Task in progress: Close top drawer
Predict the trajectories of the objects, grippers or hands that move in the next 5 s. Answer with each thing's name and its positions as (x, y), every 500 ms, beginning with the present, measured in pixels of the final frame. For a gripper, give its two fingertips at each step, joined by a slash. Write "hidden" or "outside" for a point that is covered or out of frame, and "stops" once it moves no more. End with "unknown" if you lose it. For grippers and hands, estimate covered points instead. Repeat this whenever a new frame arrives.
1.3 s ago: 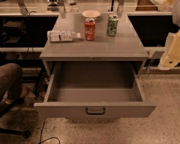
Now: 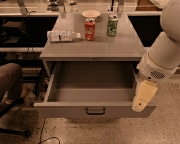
gray drawer with black handle: (95, 88) (95, 88) (95, 88) (95, 88) (95, 88) (95, 87) (95, 84) (95, 80) (95, 76) (94, 74) (94, 73)
robot gripper: (138, 110)/(135, 107) (139, 112)/(136, 108) (140, 113)/(138, 110) (142, 115)/(139, 111) (140, 117)/(138, 114) (134, 116)/(132, 113) (129, 112)/(127, 109) (124, 104)/(122, 101) (120, 99)/(119, 96) (119, 96)/(118, 93) (118, 92)/(117, 90)

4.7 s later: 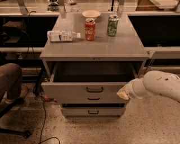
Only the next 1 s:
gray drawer with black handle: (94, 74) (94, 71) (94, 66)
robot gripper: (118, 95)/(118, 93) (117, 90)/(116, 88) (114, 84)/(113, 82)

